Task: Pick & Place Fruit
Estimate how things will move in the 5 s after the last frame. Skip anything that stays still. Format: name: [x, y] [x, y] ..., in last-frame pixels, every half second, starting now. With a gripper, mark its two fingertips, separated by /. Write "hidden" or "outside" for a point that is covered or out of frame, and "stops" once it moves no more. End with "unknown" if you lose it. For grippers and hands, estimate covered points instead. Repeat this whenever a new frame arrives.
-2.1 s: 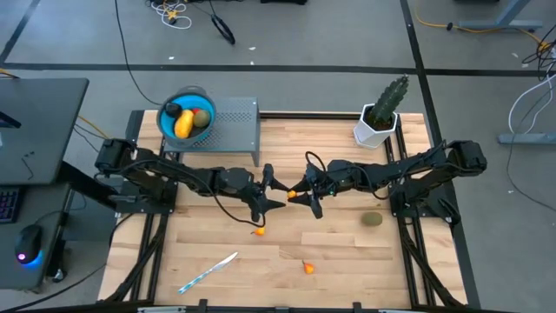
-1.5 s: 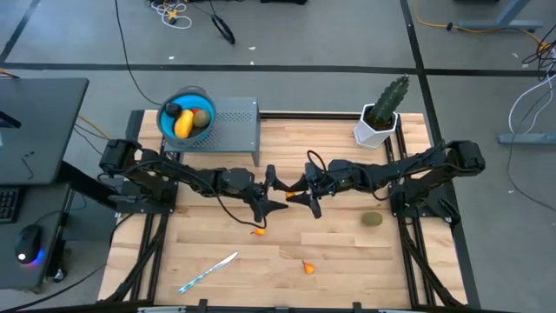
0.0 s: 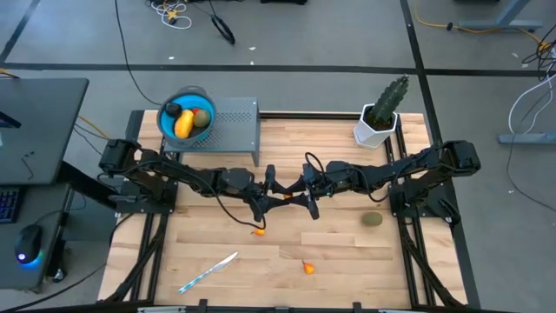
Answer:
small red-orange pear: [288, 196] hidden hidden hidden hidden hidden [248, 189] stops
robot's left gripper: [292, 195]/[289, 203] [292, 195]/[289, 203] [291, 195]/[289, 202] [278, 186]/[277, 194] [257, 185]/[259, 195] [248, 188]/[250, 202] [249, 184]/[253, 199] [248, 185]/[250, 201] [244, 184]/[246, 199] [244, 181]/[247, 196] [248, 180]/[252, 194]

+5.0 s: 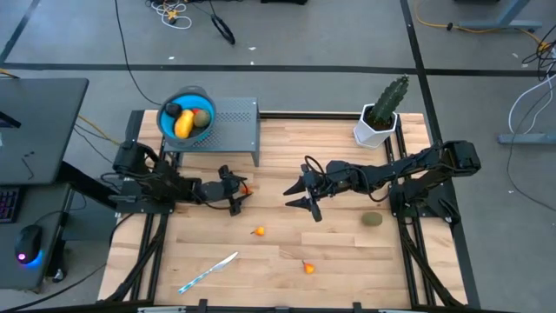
small red-orange pear: [244, 190] [244, 187] [244, 188] [244, 189] [244, 190] [244, 191] [244, 191] [246, 192] [238, 173] [218, 137] [196, 110]
robot's left gripper: [248, 180]/[252, 194] [247, 180]/[251, 195] [247, 181]/[251, 194] [247, 184]/[250, 193] [249, 188]/[250, 194] [250, 192]/[251, 198] [250, 192]/[251, 198] [253, 192]/[253, 199] [244, 173]/[245, 180] [223, 126]/[229, 132] [196, 103]/[203, 107]

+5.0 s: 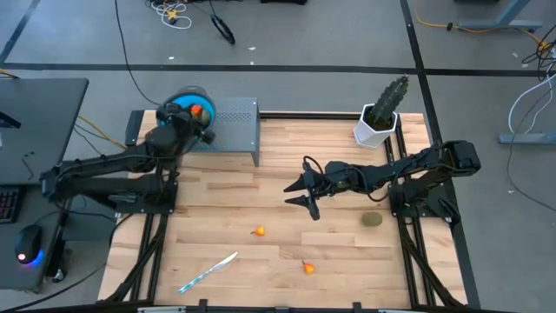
small red-orange pear: [196, 110] [199, 113] hidden hidden hidden hidden hidden hidden hidden hidden [199, 131]
robot's left gripper: [196, 103]/[203, 107] [195, 106]/[204, 111] [223, 120]/[229, 130] [241, 150]/[242, 163] [246, 141]/[249, 154] [244, 139]/[247, 151] [244, 138]/[247, 150] [244, 139]/[248, 150] [245, 141]/[248, 153] [245, 140]/[248, 152] [246, 147]/[248, 159]
robot's right gripper: [285, 201]/[284, 192] [285, 201]/[284, 191] [285, 201]/[284, 191] [285, 200]/[285, 190] [281, 206]/[280, 196] [266, 215]/[266, 204] [260, 226]/[259, 212] [261, 229]/[260, 215] [258, 232]/[257, 219] stops

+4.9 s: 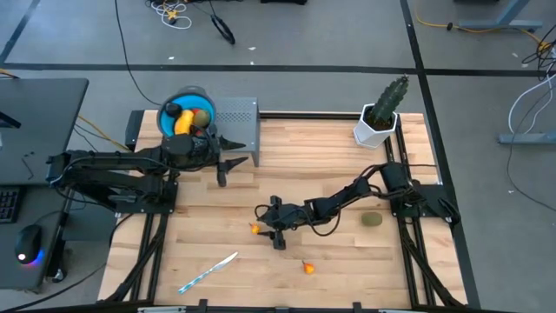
small yellow-orange pear: [255, 229] [253, 229] [252, 229] [251, 229] [252, 229] [253, 229] [252, 231] [250, 229] [246, 220] [235, 198] [215, 163]
robot's left gripper: [246, 146]/[248, 157] [246, 149]/[248, 161] [248, 165]/[248, 177] [252, 210]/[249, 222] [254, 224]/[246, 241] [255, 226]/[247, 242] [257, 226]/[250, 240] [255, 228]/[251, 237] [251, 222]/[248, 230] [241, 189]/[240, 198] [213, 132]/[218, 140]
robot's right gripper: [258, 233]/[257, 220] [255, 234]/[255, 221] [255, 232]/[255, 218] [279, 233]/[278, 219] [308, 236]/[309, 222] [308, 236]/[308, 221] [306, 236]/[306, 221] stops

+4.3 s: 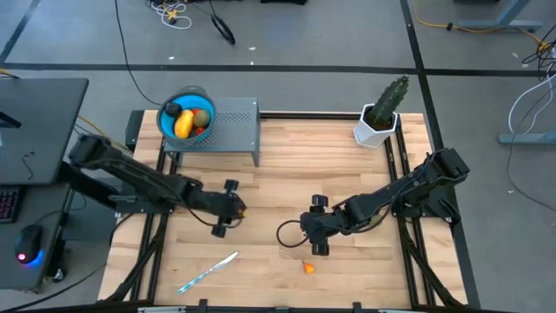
small yellow-orange pear: [243, 212] [223, 177] [203, 143] [188, 118] [195, 132] stops
robot's left gripper: [247, 209]/[245, 217] [223, 149]/[226, 157] [198, 113]/[205, 119] [184, 110]/[194, 115] [206, 117]/[216, 128] [239, 152]/[240, 169] [247, 149]/[249, 165] stops
robot's right gripper: [305, 235]/[305, 220] [303, 234]/[304, 220] [302, 235]/[303, 220] [301, 235]/[302, 220] [302, 235]/[302, 221] [312, 250]/[312, 236] [339, 240]/[342, 227] [366, 234]/[371, 219] [374, 230]/[379, 211] [375, 231]/[381, 212] [370, 229]/[375, 211]

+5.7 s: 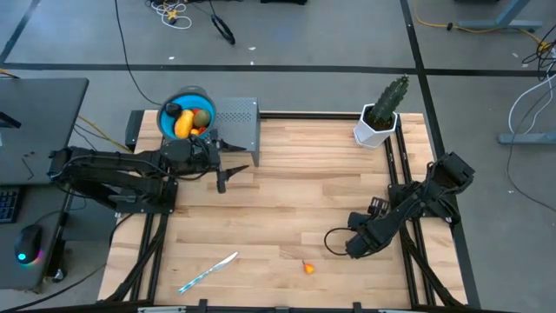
brown-green kiwi: hidden hidden [305, 217] [279, 213] [279, 217] [277, 216] [272, 214] [266, 213] stops
robot's left gripper: [246, 149]/[249, 165] [247, 149]/[249, 166] [249, 158]/[249, 175] [254, 186]/[251, 203] [263, 214]/[258, 227] [269, 204]/[266, 224] stops
robot's right gripper: [370, 227]/[374, 214] [345, 229]/[350, 215] [302, 223]/[307, 208] [275, 219]/[279, 203] [275, 230]/[277, 214] [275, 225]/[278, 210] [266, 222]/[270, 207] [261, 219]/[264, 205] stops

